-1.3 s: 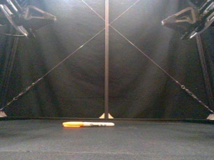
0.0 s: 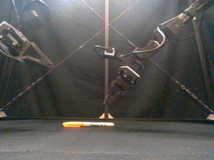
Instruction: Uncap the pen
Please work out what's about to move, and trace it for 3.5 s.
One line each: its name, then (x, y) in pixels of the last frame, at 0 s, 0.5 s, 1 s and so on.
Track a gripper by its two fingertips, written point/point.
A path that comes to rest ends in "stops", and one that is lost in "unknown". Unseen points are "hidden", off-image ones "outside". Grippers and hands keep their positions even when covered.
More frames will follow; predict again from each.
marker pen with orange cap: (88, 125) (89, 125) (89, 125) (88, 115) (85, 96) (82, 87) (84, 82) (86, 76)
robot's left gripper: (45, 60)/(45, 60) (44, 62)/(44, 62) (44, 62)/(44, 62) (51, 59)/(48, 55) (61, 68)/(55, 59) (64, 84)/(61, 78) (64, 84)/(62, 80) (65, 76)/(64, 74)
robot's right gripper: (104, 94)/(103, 94) (102, 103)/(101, 102) (103, 115)/(102, 113) (103, 108)/(103, 108) (96, 87)/(96, 87) (95, 79)/(95, 79) (96, 78)/(95, 78) (105, 74)/(105, 74)

